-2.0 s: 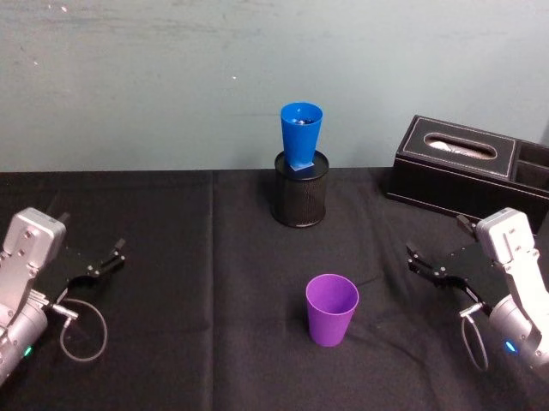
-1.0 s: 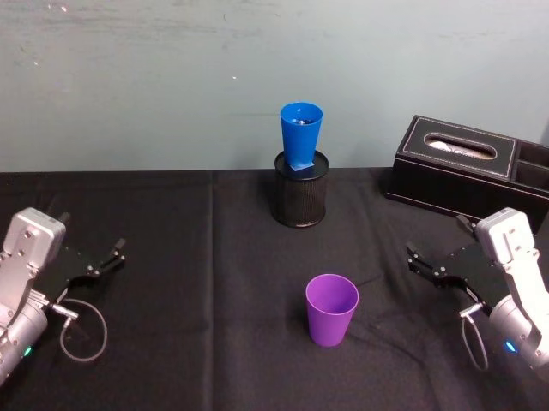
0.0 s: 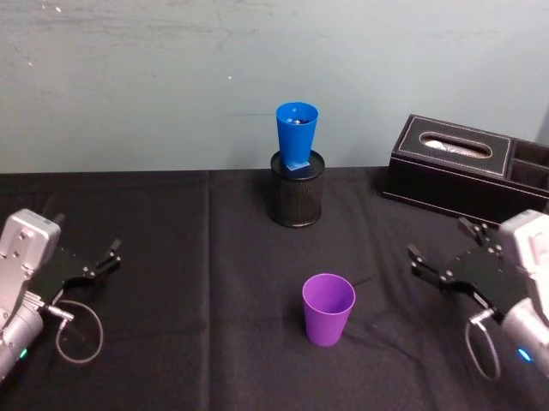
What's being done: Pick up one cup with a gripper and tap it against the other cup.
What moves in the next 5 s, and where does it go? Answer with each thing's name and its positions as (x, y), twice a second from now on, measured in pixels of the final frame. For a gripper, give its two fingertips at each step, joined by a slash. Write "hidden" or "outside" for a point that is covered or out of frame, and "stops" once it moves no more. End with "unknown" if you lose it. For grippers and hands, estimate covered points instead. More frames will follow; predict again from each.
robot's right gripper: (417, 249)/(465, 222) (410, 322)/(445, 283) (373, 344)/(402, 300) (342, 336)/(371, 294) (325, 329)/(354, 289) (317, 319)/(348, 281) (310, 314)/(341, 277) (307, 313)/(339, 276) (311, 308)/(335, 279) (312, 307)/(334, 280) (313, 301)/(336, 275)

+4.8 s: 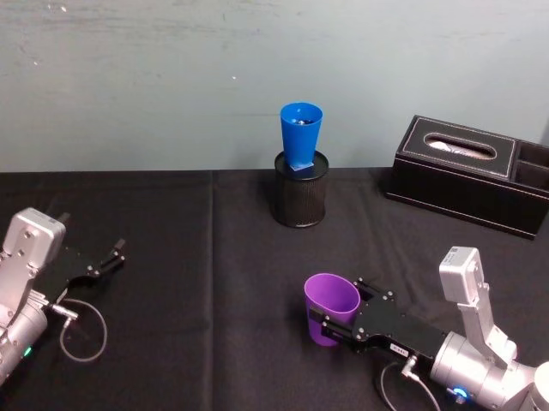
purple plastic cup: (331, 308) (331, 292) (327, 247) (323, 223) (319, 207) (315, 203) stops
robot's right gripper: (312, 306)/(334, 279) (311, 286)/(334, 261) (306, 239)/(330, 213) (302, 217)/(325, 191) (297, 202)/(322, 175) (297, 198)/(321, 171) stops

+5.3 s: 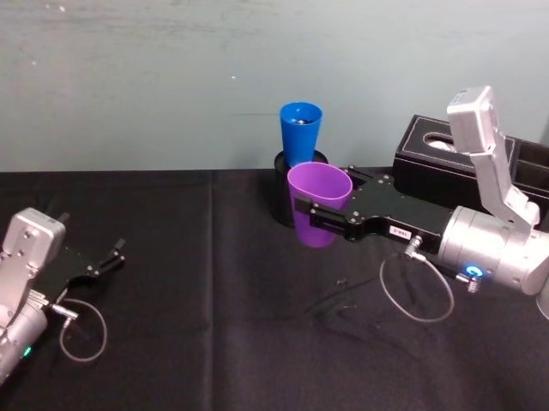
purple plastic cup: (319, 203) (319, 203) (319, 203) (319, 203) (319, 203) (319, 203) (319, 203) (319, 203) (318, 202) (313, 195) (307, 175)
robot's right gripper: (297, 198)/(321, 171) (297, 198)/(321, 171) (297, 198)/(321, 171) (297, 198)/(321, 171) (297, 198)/(321, 171) (297, 198)/(321, 171) (297, 198)/(321, 171) (297, 198)/(321, 171) (297, 198)/(321, 171) (297, 190)/(321, 165) (290, 164)/(316, 143)

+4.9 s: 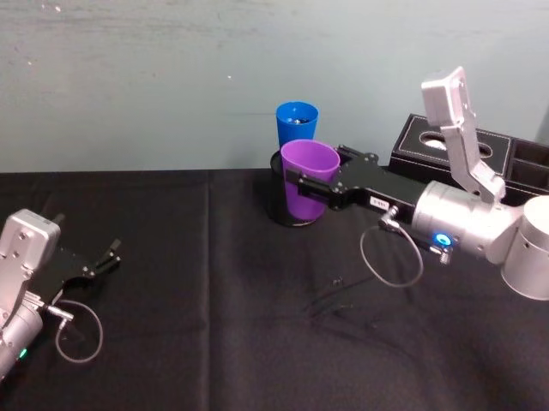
purple plastic cup: (309, 178) (301, 161) (297, 147) (300, 142) (297, 141) (297, 141) (297, 141) (297, 141) (297, 141) (297, 141) (299, 136)
robot's right gripper: (292, 167)/(317, 147) (284, 151)/(310, 132) (280, 135)/(306, 119) (280, 129)/(307, 116) (277, 128)/(304, 114) (277, 128)/(304, 115) (277, 128)/(304, 115) (277, 128)/(304, 115) (277, 128)/(304, 115) (277, 128)/(304, 115) (282, 123)/(309, 110)

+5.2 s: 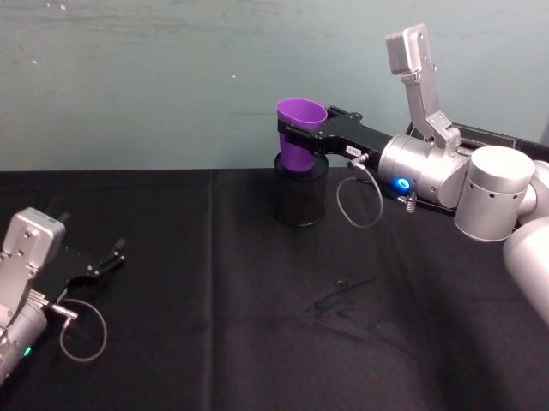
purple plastic cup: (300, 134) (299, 130) (298, 126) (296, 122) (296, 120) stops
robot's right gripper: (280, 121)/(307, 108) (279, 118)/(306, 105) (281, 115)/(308, 103) (281, 108)/(308, 96) stops

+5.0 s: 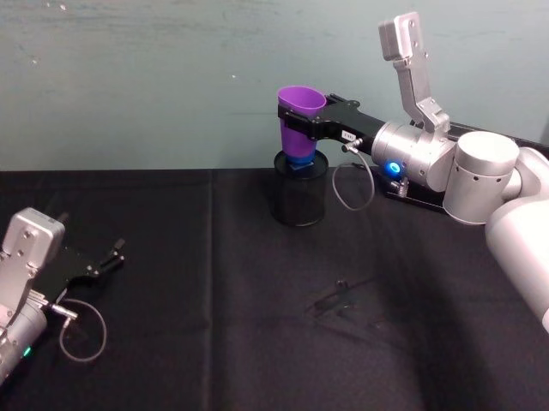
purple plastic cup: (300, 120) (300, 120) (300, 120) (300, 120) (300, 120) (298, 125) (296, 140) (301, 157) (306, 185) (311, 213) (305, 217)
robot's right gripper: (281, 107)/(308, 95) (281, 107)/(308, 95) (281, 107)/(308, 95) (281, 107)/(308, 95) (281, 107)/(308, 95) (277, 108)/(304, 96) (277, 129)/(302, 115) (282, 148)/(306, 131) (291, 180)/(314, 160) (292, 207)/(313, 183) (289, 211)/(311, 185)

